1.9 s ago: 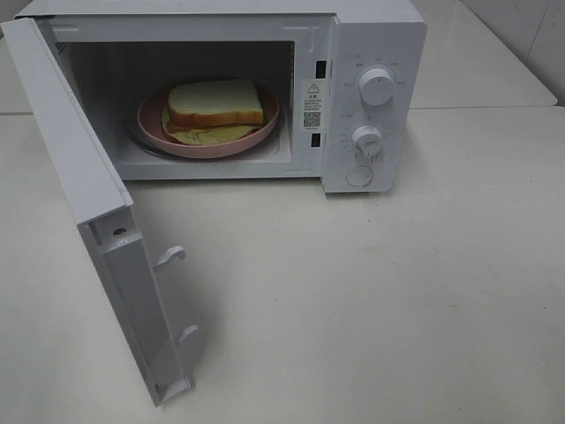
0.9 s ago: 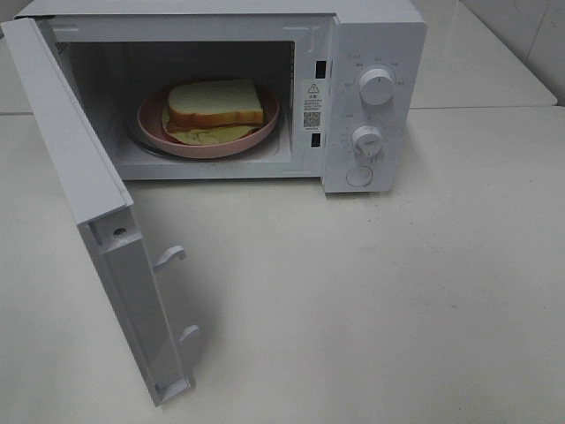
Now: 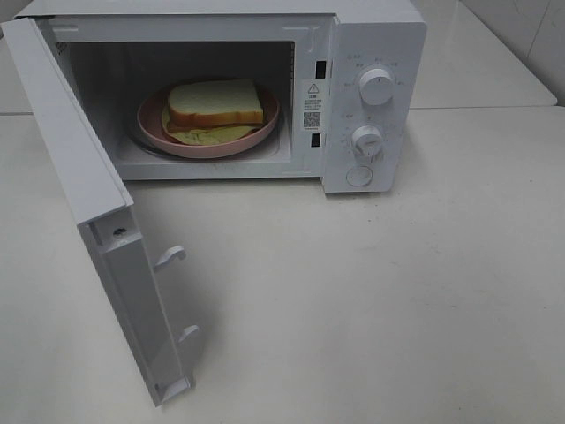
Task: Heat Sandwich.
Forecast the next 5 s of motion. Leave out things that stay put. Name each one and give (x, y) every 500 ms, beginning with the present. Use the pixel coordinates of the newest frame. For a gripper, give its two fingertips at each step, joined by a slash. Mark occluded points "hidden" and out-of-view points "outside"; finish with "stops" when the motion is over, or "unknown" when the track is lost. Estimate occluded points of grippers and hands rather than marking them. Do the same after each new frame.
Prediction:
microwave door: (95, 200) (95, 200) (95, 200) (95, 200) (95, 200) (95, 200) (95, 200) (95, 200) (99, 198) (153, 160) (180, 123)
left gripper: outside outside outside outside outside outside outside outside (40, 125)/(43, 133) (99, 131)/(103, 139) (161, 108)/(166, 116)

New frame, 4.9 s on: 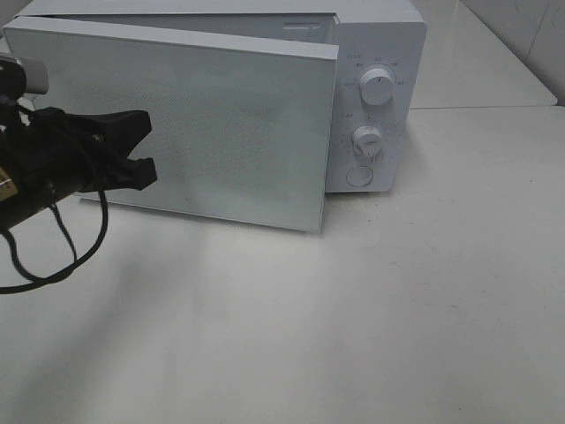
microwave door: (179, 125) (183, 116) (183, 114) (183, 111) stops
left gripper: (145, 116)/(149, 124) (206, 87)/(211, 94) (249, 62)/(254, 68) (266, 58)/(271, 64) (283, 54)/(288, 60) (290, 53)/(295, 59) (290, 53)/(295, 59) (288, 67)/(294, 73) (302, 101)/(308, 107) (303, 154)/(307, 163) (212, 192)/(215, 201)

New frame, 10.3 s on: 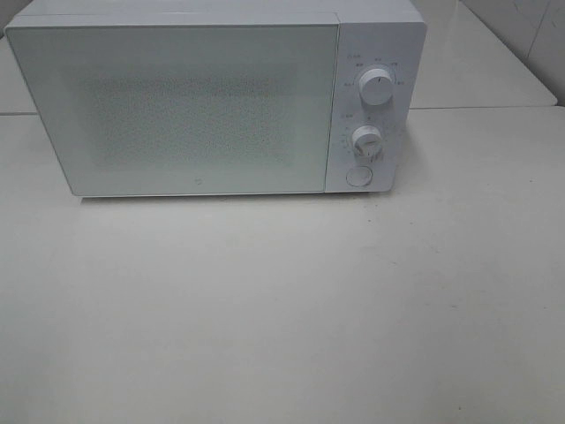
right gripper: outside outside outside outside (496, 105)/(529, 96) (446, 120)/(482, 114) (396, 134)/(435, 131) (365, 141)/(405, 139) (347, 144)/(391, 143) (334, 144)/(389, 142) (343, 140)/(388, 139)

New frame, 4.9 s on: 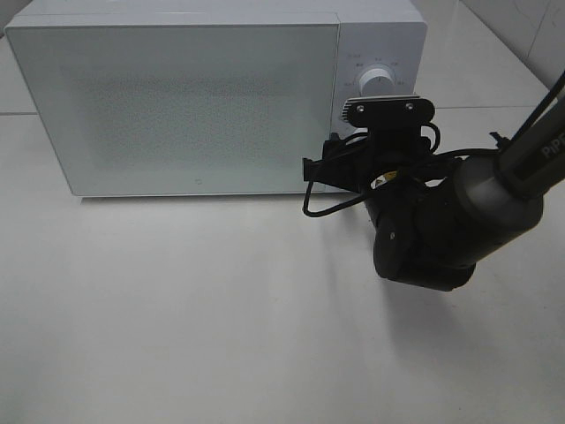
right gripper: (338, 140)/(391, 139) (352, 139)/(380, 140) (352, 137)/(380, 143) (356, 130)/(377, 150) (365, 126)/(367, 155) (371, 126)/(363, 155) (371, 126)/(363, 155) (370, 124)/(363, 159) (369, 122)/(364, 163) (367, 129)/(370, 179) (345, 178)/(370, 217)

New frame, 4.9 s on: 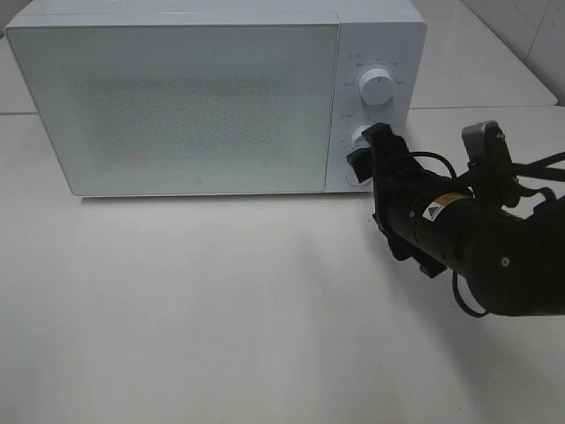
right gripper: (350, 159)/(378, 215) (324, 253)/(340, 229) (377, 336)/(397, 298) (458, 390)/(494, 326) outside outside outside outside outside outside (555, 74)/(563, 57)

